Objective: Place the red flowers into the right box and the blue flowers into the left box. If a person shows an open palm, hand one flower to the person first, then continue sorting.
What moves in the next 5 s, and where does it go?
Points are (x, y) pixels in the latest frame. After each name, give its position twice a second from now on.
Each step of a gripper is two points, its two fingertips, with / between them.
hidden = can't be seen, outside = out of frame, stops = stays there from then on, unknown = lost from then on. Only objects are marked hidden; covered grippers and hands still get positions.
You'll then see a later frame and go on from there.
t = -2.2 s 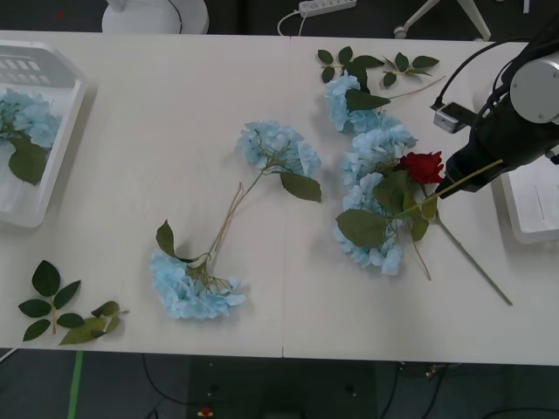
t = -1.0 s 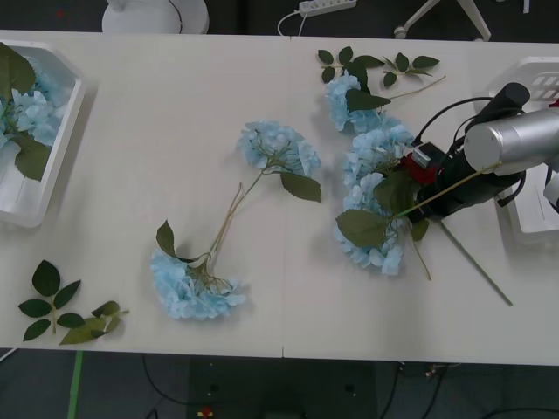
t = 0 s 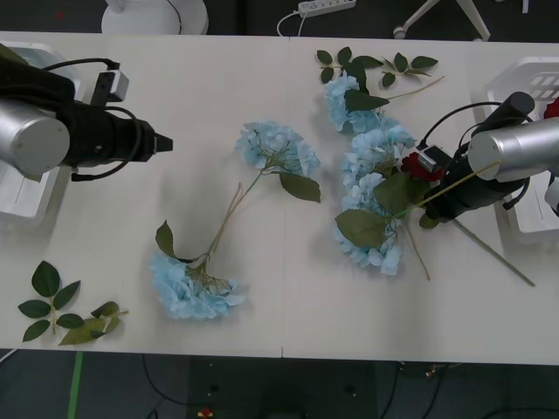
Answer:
red rose: (445, 202) (448, 195) (434, 189) (457, 163) (535, 109) hidden hidden hidden hidden hidden hidden
blue hydrangea: (196, 272) (196, 272) (196, 272) (196, 272) (196, 272) (196, 272) (196, 272) (196, 272) (196, 272) (190, 273) (157, 261)
blue hydrangea: (275, 168) (275, 168) (275, 168) (275, 168) (275, 168) (275, 168) (275, 168) (275, 168) (275, 168) (281, 172) (278, 185)
robot's left gripper: (167, 144)/(125, 144) (206, 191)/(162, 183) (218, 189)/(175, 184) (237, 160)/(205, 205) (184, 175)/(190, 227) (190, 206)/(211, 246) (201, 212)/(222, 245) (220, 213)/(240, 249) (212, 229)/(232, 266) (214, 238)/(224, 258) (210, 257)/(210, 257)
robot's right gripper: (430, 213)/(444, 205) (438, 206)/(439, 206) (421, 205)/(423, 204) (430, 172)/(431, 171) (525, 109)/(527, 109) outside outside outside outside outside (532, 114)/outside

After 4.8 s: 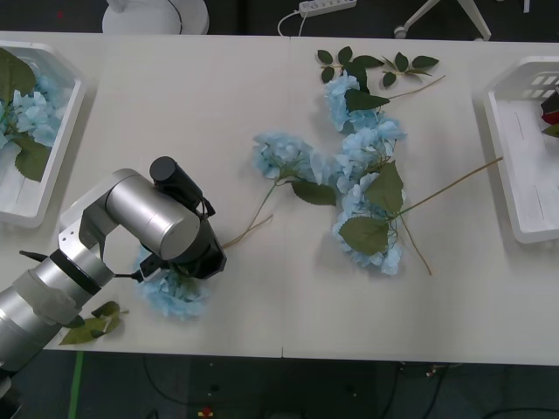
blue hydrangea: (182, 273) (120, 242) (91, 184) (113, 135) (128, 148) (128, 148) (128, 148) (128, 148) (135, 146) (141, 145) hidden
blue hydrangea: (289, 176) (262, 197) (223, 226) (185, 248) (182, 242) stops
blue hydrangea: (376, 173) (376, 173) (376, 173) (376, 173) (376, 173) (376, 173) (376, 173) (376, 173) (379, 172) (391, 155) (417, 115)
blue hydrangea: (385, 221) (385, 221) (385, 221) (385, 221) (385, 221) (382, 221) (370, 220) stops
robot's left gripper: (214, 252)/(214, 253) (188, 252)/(188, 253) (112, 188)/(112, 189) (115, 158)/(87, 168) (118, 160)/(59, 160) (122, 169)/(70, 172) (149, 167)/(105, 172) (167, 179)/(125, 181) (154, 177)/(142, 177) (137, 159)/(136, 159) (26, 74)/(25, 74)
robot's right gripper: (551, 104)/outside (516, 132)/(557, 102) (499, 136)/(541, 114) (475, 168)/(516, 152) (442, 191)/(482, 174) (407, 202)/(445, 187) (380, 205)/(418, 193) (389, 202)/(410, 195) (385, 202)/(400, 198) (394, 201)/(394, 200) (444, 173)/(445, 172)

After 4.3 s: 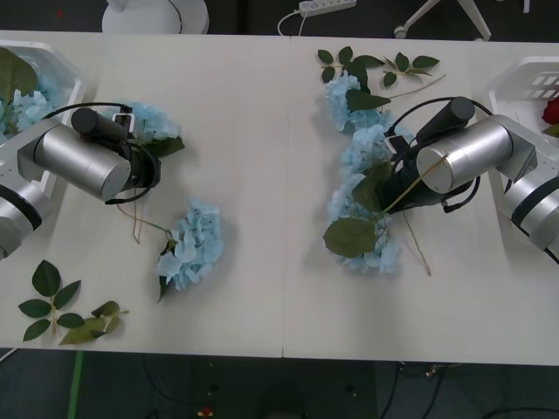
blue hydrangea: (141, 145) hidden hidden hidden hidden (16, 87) stops
blue hydrangea: (381, 171) (406, 131) (432, 91) (435, 56) (349, 38) (273, 31) (216, 35) (206, 37) stops
robot's left gripper: (144, 172)/(143, 172) (71, 108)/(70, 108) outside outside outside outside outside (124, 193)/(86, 194) (195, 165)/(158, 161) (257, 151)/(216, 144) (293, 136)/(253, 133)
robot's right gripper: (392, 200)/(393, 200) (408, 188)/(409, 188) (493, 158)/(494, 157) (452, 72)/(452, 72) (349, 37)/(350, 37) (269, 26)/(269, 26) (216, 47)/(217, 46) (211, 45)/(211, 45) (213, 46)/(213, 46) stops

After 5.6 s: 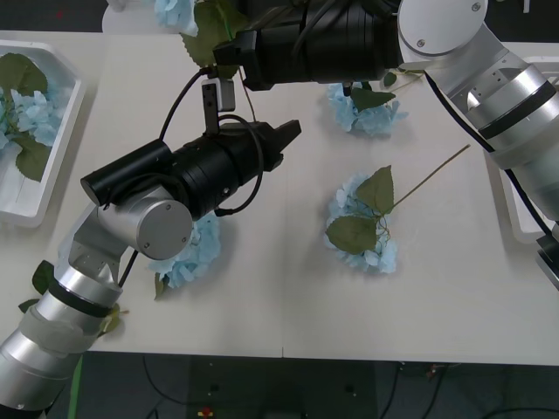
blue hydrangea: (210, 39) (204, 37) (177, 38) (160, 36) (81, 33) (7, 31) hidden hidden (17, 86) stops
robot's left gripper: (296, 124)/(263, 124) (279, 123)/(278, 123) (279, 123)/(278, 123) (278, 122)/(277, 122) (154, 106)/(153, 106) (30, 121)/(30, 122) outside outside outside outside (46, 194)/(10, 149)
robot's right gripper: (216, 50)/(217, 50) (216, 50)/(217, 50) (210, 55)/(224, 45) (206, 63)/(233, 43) (270, 113)/(297, 97) (358, 162)/(386, 140) (396, 205)/(420, 173) (401, 220)/(425, 189) (413, 242)/(430, 207) (409, 243)/(421, 217) (413, 229)/(414, 228)

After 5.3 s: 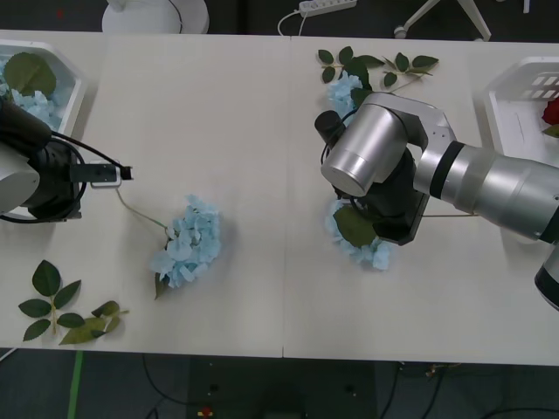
blue hydrangea: (179, 241) (179, 241) (179, 241) (178, 238) (177, 229) (151, 187) (45, 87) hidden hidden (7, 164) (7, 164)
blue hydrangea: (374, 223) (341, 145) (308, 66) (276, 34) (245, 20) (231, 18) (227, 19) stops
robot's left gripper: (77, 212)/(70, 162) (129, 228)/(138, 184) (149, 251)/(161, 208) (158, 239)/(166, 208) (161, 217)/(162, 216) (139, 203)/(140, 202) outside outside outside outside outside
robot's right gripper: (411, 227)/(411, 226) (398, 177)/(399, 176) (325, 100)/(326, 99) (268, 21)/(269, 21) (217, 15)/(219, 15) (198, 14)/(199, 13) (196, 19)/(198, 18) (193, 19)/(194, 19) stops

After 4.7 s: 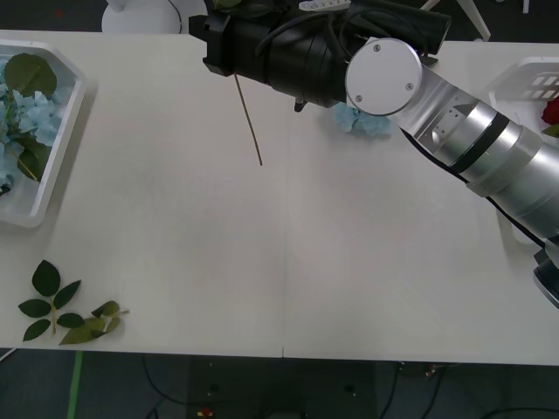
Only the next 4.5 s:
blue hydrangea: (224, 20) (222, 22) (221, 24) (221, 24) (221, 24) (221, 24) (221, 24) (220, 23) (205, 21) (145, 25)
robot's left gripper: outside outside (84, 189)/(40, 182) (193, 178)/(162, 178) (244, 148)/(214, 153) (272, 137)/(241, 146) (281, 118)/(251, 130) (270, 119)/(265, 121) (270, 118)/(269, 118) (255, 110)/(255, 110)
robot's right gripper: (192, 21)/(193, 20) (191, 23)/(192, 23) (188, 27)/(190, 27) (188, 27)/(189, 27) (188, 27)/(189, 27) (188, 27)/(189, 27) (188, 27)/(189, 27) (188, 26)/(190, 26) (188, 25)/(190, 25) (172, 27)/(205, 21)

